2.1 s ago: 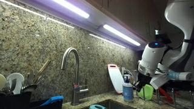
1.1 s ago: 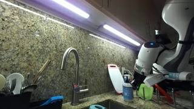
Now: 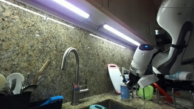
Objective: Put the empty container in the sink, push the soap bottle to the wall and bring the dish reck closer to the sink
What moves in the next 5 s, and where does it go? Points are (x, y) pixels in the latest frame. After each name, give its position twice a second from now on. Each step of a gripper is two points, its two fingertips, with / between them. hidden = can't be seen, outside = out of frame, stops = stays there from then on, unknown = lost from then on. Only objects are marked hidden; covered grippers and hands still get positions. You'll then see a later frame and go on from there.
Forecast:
blue soap pump bottle: (125, 89) (123, 89) (122, 89) (122, 89) (122, 89) (122, 89) (122, 89) (122, 89) (122, 89) (120, 89) (118, 88)
gripper: (129, 89)/(129, 89) (126, 89)/(126, 89) (125, 90)/(125, 90) (126, 92)/(126, 92) (127, 92)/(127, 92) (130, 89)/(130, 89) (130, 89)/(130, 89) (129, 87)/(129, 87) (130, 91)/(130, 91) (126, 91)/(126, 91) (124, 91)/(124, 91)

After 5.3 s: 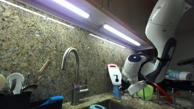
blue soap pump bottle: (117, 88) (114, 88) (111, 87) (108, 87) stops
gripper: (123, 92)/(123, 92) (120, 91)/(120, 91) (116, 90)/(116, 91) (113, 91)/(113, 91) (112, 90)/(112, 90) (114, 92)/(114, 92) (118, 92)/(118, 92) (121, 88)/(121, 88) (121, 87)/(121, 87) (121, 88)/(121, 88) (123, 91)/(123, 91)

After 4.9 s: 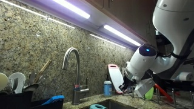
gripper: (123, 91)/(123, 91) (128, 90)/(128, 90) (128, 86)/(128, 86) (130, 85)/(130, 85) (134, 79)/(134, 80) (136, 80)/(135, 80) (133, 78)/(133, 78) (131, 78)/(131, 78) (134, 80)/(134, 80) (133, 80)/(128, 82) (131, 79)/(123, 83)

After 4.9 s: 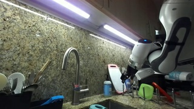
gripper: (131, 79)/(123, 83) (131, 80)/(123, 83) (132, 80)/(125, 84) (135, 79)/(129, 83) (137, 80)/(130, 85) (138, 80)/(133, 85) (139, 79)/(134, 84) (141, 79)/(137, 85) (144, 81)/(140, 87) (145, 82)/(142, 88) (146, 84)/(143, 90)

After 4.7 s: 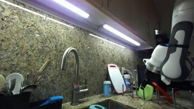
gripper: (146, 82)/(142, 88) (146, 86)/(143, 93) (146, 89)/(143, 97) (145, 87)/(141, 94) (143, 87)/(139, 93) (144, 89)/(140, 95) (144, 94)/(142, 97) (143, 95)/(142, 96) (142, 95)/(141, 96) (141, 95)/(140, 96) (139, 96)/(138, 97)

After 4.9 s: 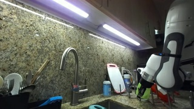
gripper: (139, 96)/(139, 97) (137, 96)/(137, 97) (137, 95)/(136, 99) (136, 92)/(134, 99) (130, 83)/(128, 90) (129, 74)/(127, 80) (128, 69)/(130, 77) (128, 63)/(132, 71) (133, 62)/(139, 70) (134, 63)/(140, 71) (135, 67)/(142, 76)

